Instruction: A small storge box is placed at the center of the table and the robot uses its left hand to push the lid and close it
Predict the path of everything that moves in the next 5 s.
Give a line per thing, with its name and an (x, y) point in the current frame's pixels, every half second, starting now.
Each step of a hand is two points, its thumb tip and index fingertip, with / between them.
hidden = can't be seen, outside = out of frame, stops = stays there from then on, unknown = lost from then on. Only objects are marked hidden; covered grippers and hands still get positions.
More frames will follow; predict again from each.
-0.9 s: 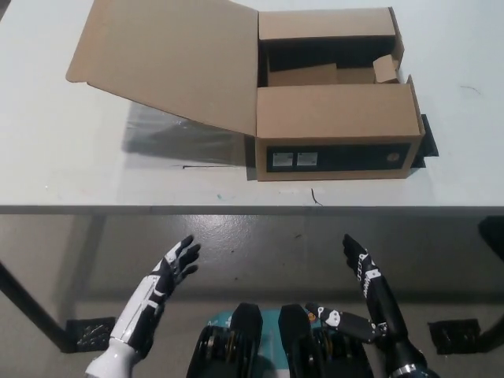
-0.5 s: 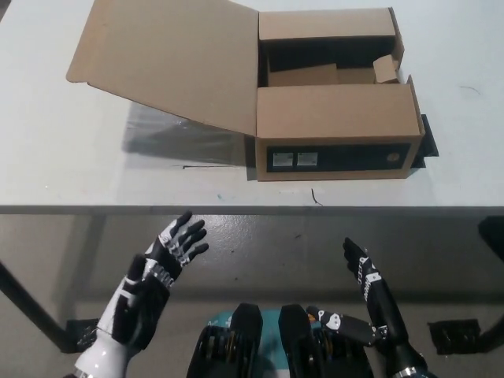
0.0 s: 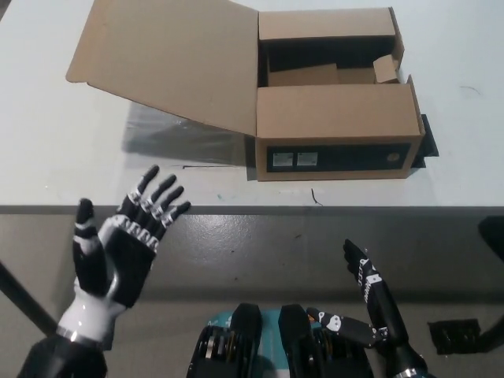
brown cardboard box lid: (173, 58) (173, 58) (173, 58) (173, 58) (227, 44) (312, 59) (345, 69) stops
left robot hand: (85, 200)/(156, 167) (62, 160)/(142, 138) (62, 141)/(142, 124) (87, 100)/(157, 100) (121, 18)/(195, 22) (239, 41)/(279, 54) (313, 89)/(326, 84) (299, 206)/(313, 164) (239, 281)/(253, 225) (206, 282)/(212, 236) (201, 281)/(205, 239)
right robot hand: (308, 311)/(346, 240) (309, 310)/(348, 240) (309, 307)/(350, 237) (308, 306)/(349, 235) (307, 306)/(349, 234) (308, 306)/(349, 235) (306, 307)/(348, 233) (306, 301)/(347, 227) (306, 296)/(347, 223) stops

